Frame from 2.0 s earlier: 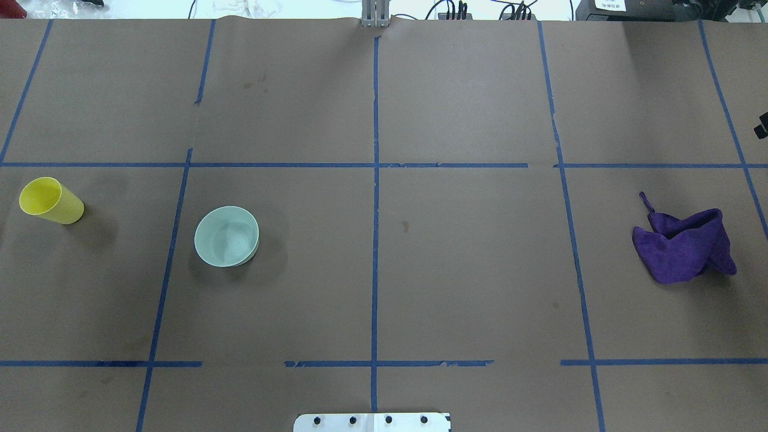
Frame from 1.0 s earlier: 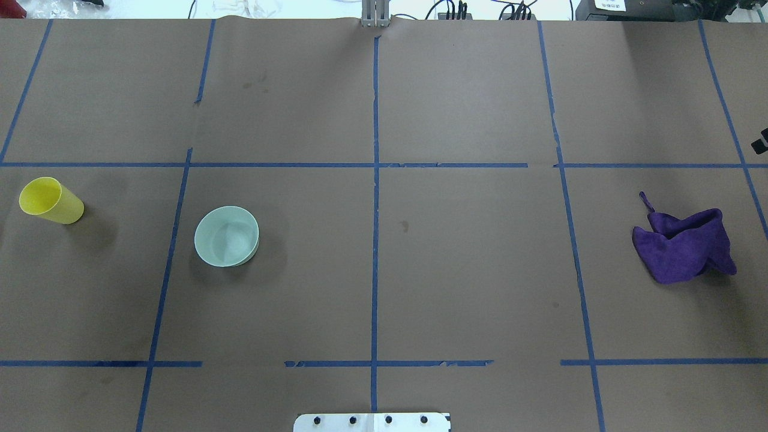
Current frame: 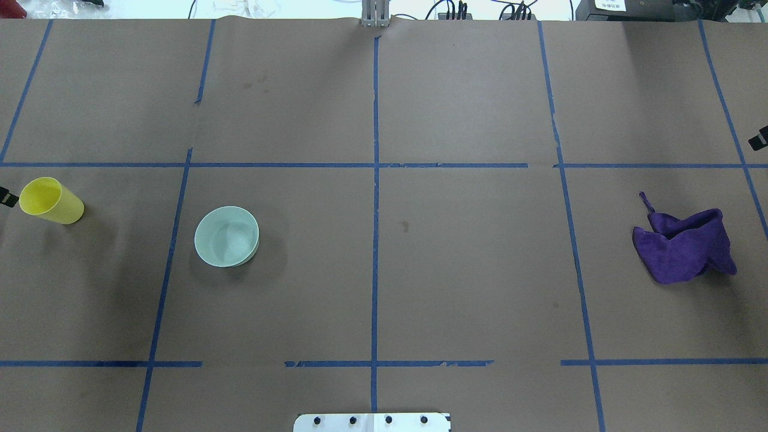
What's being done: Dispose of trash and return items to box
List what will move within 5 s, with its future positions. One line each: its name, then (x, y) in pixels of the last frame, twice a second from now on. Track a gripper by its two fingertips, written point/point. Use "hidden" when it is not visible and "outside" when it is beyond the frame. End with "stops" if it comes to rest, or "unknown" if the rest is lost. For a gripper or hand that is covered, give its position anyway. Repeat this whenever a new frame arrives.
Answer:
yellow plastic cup: (50, 200) (50, 200) (51, 201) (59, 203) (60, 169) (11, 110) hidden hidden hidden hidden hidden
robot's left gripper: outside/(15, 202) outside/(35, 196) (16, 187)/(50, 201) (49, 198)/(67, 203) (50, 168)/(52, 168) outside outside outside outside outside outside
robot's right gripper: (755, 143)/outside (755, 144)/outside (755, 145)/outside (750, 144)/outside (731, 141)/outside (702, 140)/(744, 136) (686, 153)/(729, 154) (695, 196)/(740, 202) (696, 210)/(743, 216) (692, 215)/(738, 220) (692, 219)/(738, 224)

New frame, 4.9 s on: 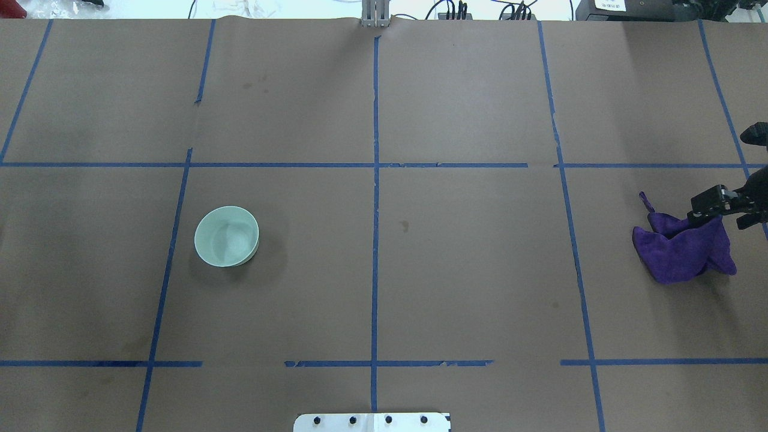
pale green bowl: (227, 236) (227, 236) (227, 236) (227, 236) (227, 236) (227, 236) (227, 236) (227, 236) (227, 236) (236, 234) (204, 176)
purple cloth: (684, 245) (684, 244) (684, 243) (679, 222) (741, 201) hidden hidden hidden hidden hidden hidden
robot's left gripper: outside outside outside (1, 155)/(34, 155) (111, 186)/(146, 182) (146, 212)/(184, 209) (165, 239)/(204, 239) (180, 242)/(221, 241) (187, 237)/(222, 236) (207, 233)/(212, 233) (184, 187)/(185, 187)
robot's right gripper: (692, 218)/(738, 223) (691, 222)/(738, 227) (693, 220)/(713, 223) (707, 197)/(708, 197) outside outside outside outside outside outside outside

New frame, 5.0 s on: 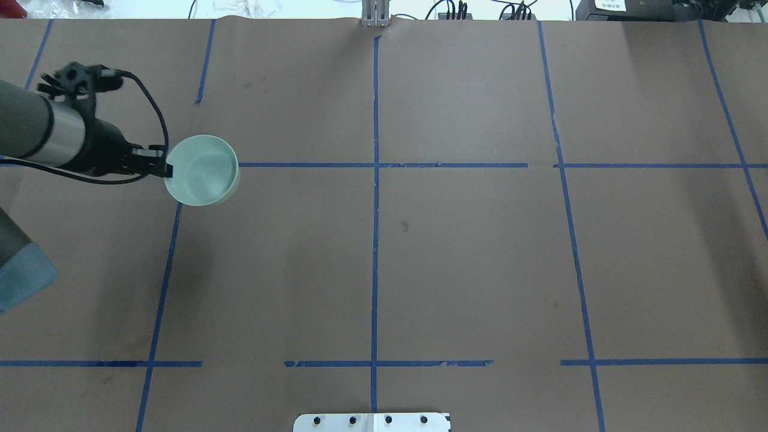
pale green bowl: (202, 170) (59, 150) hidden hidden hidden hidden hidden hidden hidden hidden hidden
robot's left gripper: (176, 179)/(177, 179) (26, 130)/(27, 131) outside outside outside outside outside outside outside outside outside

